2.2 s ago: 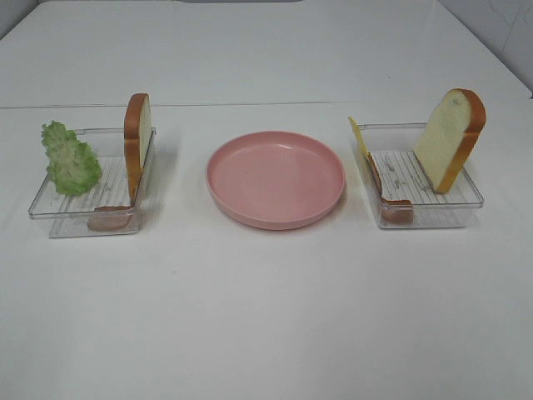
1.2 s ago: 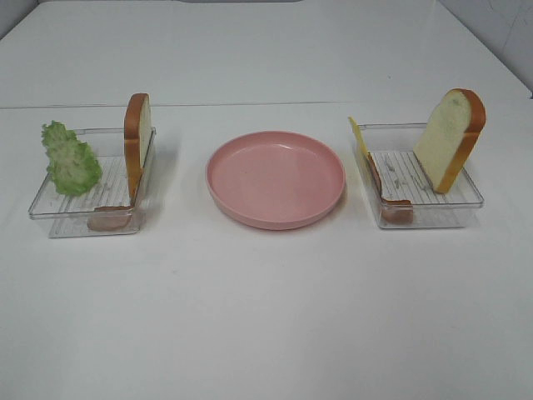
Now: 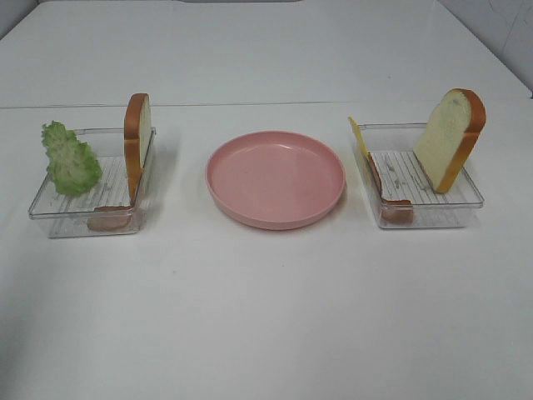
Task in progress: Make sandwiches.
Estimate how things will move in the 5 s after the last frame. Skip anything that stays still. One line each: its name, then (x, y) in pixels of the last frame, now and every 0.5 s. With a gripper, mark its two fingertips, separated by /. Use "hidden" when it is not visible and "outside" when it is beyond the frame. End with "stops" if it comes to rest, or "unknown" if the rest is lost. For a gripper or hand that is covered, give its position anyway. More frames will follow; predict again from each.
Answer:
bread slice: (137, 144) (137, 144) (137, 144) (137, 144) (134, 146) (131, 148) (131, 127) (139, 41) (220, 82) (301, 131) (298, 151)
black robot gripper: outside outside (16, 66)/(107, 53) (73, 101)/(154, 90) (90, 109)/(148, 104) (106, 117)/(142, 117) (117, 123)/(138, 127) outside outside (281, 108)/(301, 106) (279, 127)/(298, 126)

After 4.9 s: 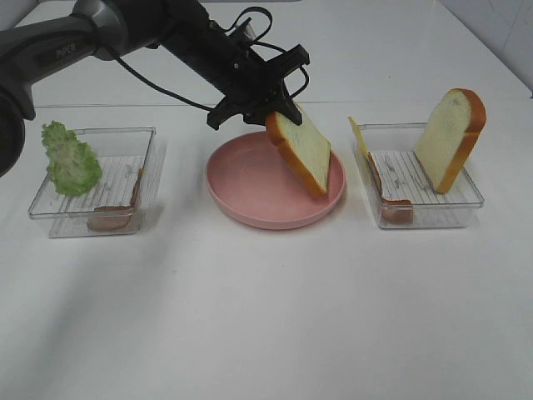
bread slice: (300, 149) (289, 166) (283, 171) (277, 175) (272, 177) stops
black robot gripper: (281, 125)/(300, 123) (264, 141)/(286, 142) (247, 137)/(282, 134) (229, 132)/(279, 125) (199, 116)/(262, 105) (138, 68)/(208, 59) (76, 20)/(155, 14) (38, 54)/(98, 44) (5, 102)/(40, 87) (1, 138)/(54, 122) (15, 151)/(78, 135)

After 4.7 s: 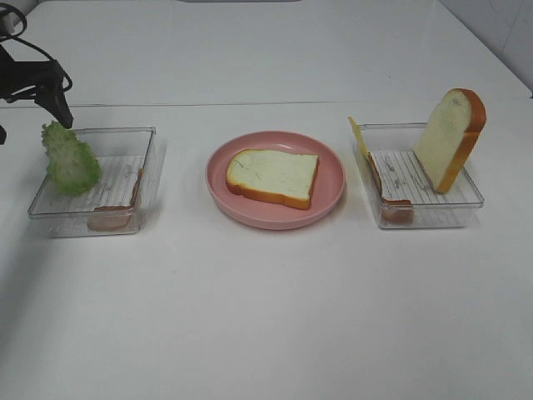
green lettuce leaf: (71, 161) (71, 161) (71, 161) (72, 161) (59, 104) (145, 89) (245, 81) (311, 102) (321, 144) (307, 165) (290, 174)
black robot gripper: (3, 144)/(69, 128) (27, 156)/(84, 141) (49, 145)/(65, 140) (52, 141)/(59, 140) (45, 83)/(52, 83) (133, 70)/(140, 69) (236, 63)/(243, 61) (303, 86)/(310, 83) (311, 128)/(317, 124) (291, 147)/(297, 144) (267, 159)/(274, 157)

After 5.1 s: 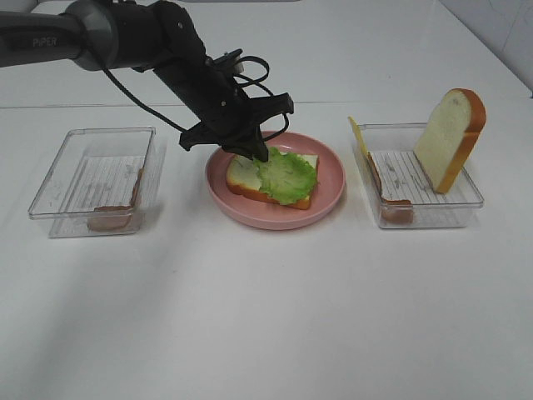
green lettuce leaf: (285, 176) (273, 176) stops
black robot gripper: (261, 162)/(267, 160) (236, 163)/(287, 150) (193, 147)/(258, 140) (149, 129)/(225, 130) (109, 117)/(195, 125) (91, 141)/(177, 150) (73, 165)/(158, 174) (89, 181)/(170, 187) (105, 195)/(179, 197) (114, 194)/(166, 195) (123, 194)/(153, 194)

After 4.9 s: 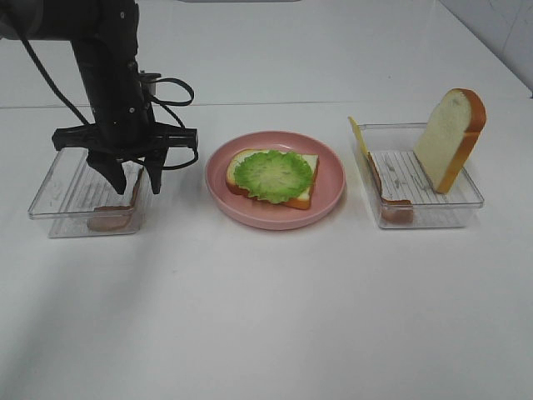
bacon strip: (120, 211) (118, 210) (122, 193) (152, 162) (216, 153) (280, 144) (322, 150) (303, 164) (292, 169) (287, 167) (282, 166)
black robot gripper: (122, 194)/(157, 194) (127, 194)/(145, 194) (130, 175)/(136, 175) (148, 141)/(155, 141) (211, 132)/(218, 130) (274, 122)/(281, 120) (310, 129)/(316, 126) (279, 147)/(287, 144) (260, 162)/(267, 161) (233, 148)/(264, 146) (207, 134)/(260, 132)

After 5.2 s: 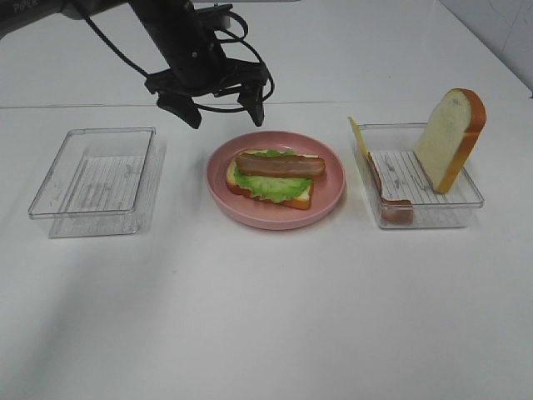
black robot gripper: (197, 128)/(259, 126) (140, 87)/(211, 88) (18, 122)/(64, 117) outside outside outside outside outside outside outside outside

